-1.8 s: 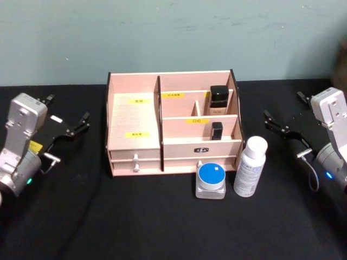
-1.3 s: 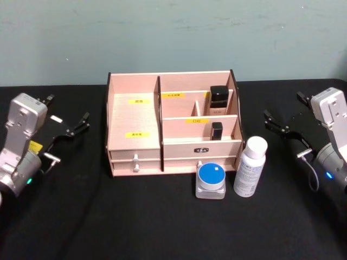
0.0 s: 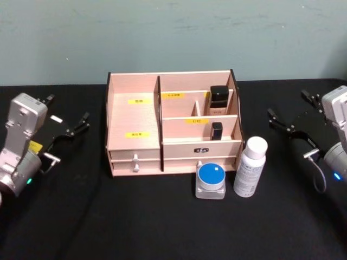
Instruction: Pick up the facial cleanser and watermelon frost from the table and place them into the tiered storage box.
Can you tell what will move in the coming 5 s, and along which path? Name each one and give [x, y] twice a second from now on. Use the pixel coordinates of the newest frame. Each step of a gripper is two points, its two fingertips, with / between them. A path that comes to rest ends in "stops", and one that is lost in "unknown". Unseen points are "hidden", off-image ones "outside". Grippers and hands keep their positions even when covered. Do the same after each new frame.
white bottle: [250, 167] [250, 167] [250, 167] [250, 167] [250, 167] [250, 167] [250, 167] [250, 167] [250, 167] [250, 166] [245, 161]
robot's right gripper: [272, 112]/[304, 94] [284, 112]/[319, 91] [276, 138]/[308, 115] [260, 160]/[288, 136] [254, 173]/[280, 151] [248, 177]/[274, 156] [240, 172]/[265, 150] [234, 169]/[259, 148] [237, 166]/[257, 150] [240, 164]/[255, 152] [235, 160]/[250, 148]

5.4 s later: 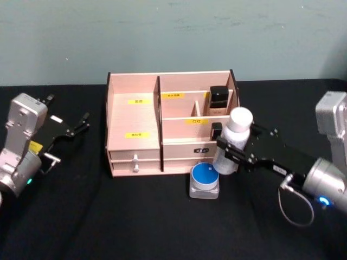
white bottle: [233, 141] [209, 108] [195, 88] [189, 81] [186, 80] [186, 86] [185, 92] [184, 97] [183, 101] stops
robot's right gripper: [220, 139]/[235, 123] [197, 108]/[212, 92] [183, 87]/[198, 73] [177, 79]/[193, 66] [174, 77]/[189, 65] [171, 82]/[186, 70] [173, 91]/[188, 79] [172, 97]/[187, 85] [172, 101]/[186, 89] [172, 100]/[186, 88] [168, 102]/[192, 82]

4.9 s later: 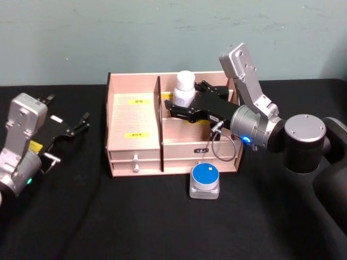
robot's right gripper: [169, 103]/[190, 84] [175, 89]/[199, 67] [186, 111]/[211, 86] [207, 161]/[233, 137] [213, 195]/[240, 171] [208, 206]/[234, 182] [203, 199]/[229, 176] [195, 192]/[220, 169] [194, 190]/[219, 168] stops

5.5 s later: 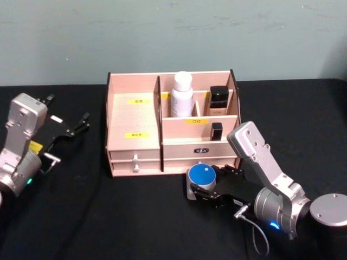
clear jar with blue lid: [201, 182] [201, 182] [194, 177] [173, 157] [147, 132] [141, 120] [140, 115] [139, 115] [138, 117] stops
robot's right gripper: [196, 186]/[214, 170] [196, 186]/[214, 171] [191, 184]/[209, 167] [167, 159]/[185, 139] [141, 137]/[160, 118] [135, 123]/[154, 106] [134, 117]/[152, 102] [133, 119]/[151, 103] [132, 120]/[152, 103] [130, 119]/[156, 96] [143, 97]/[173, 72]

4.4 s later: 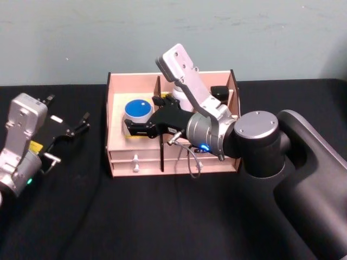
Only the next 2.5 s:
robot's right gripper: [130, 123]/[155, 100] [137, 102]/[165, 78] [197, 74]/[234, 56] [250, 80]/[288, 70] [248, 99]/[284, 89] [248, 98]/[284, 88]

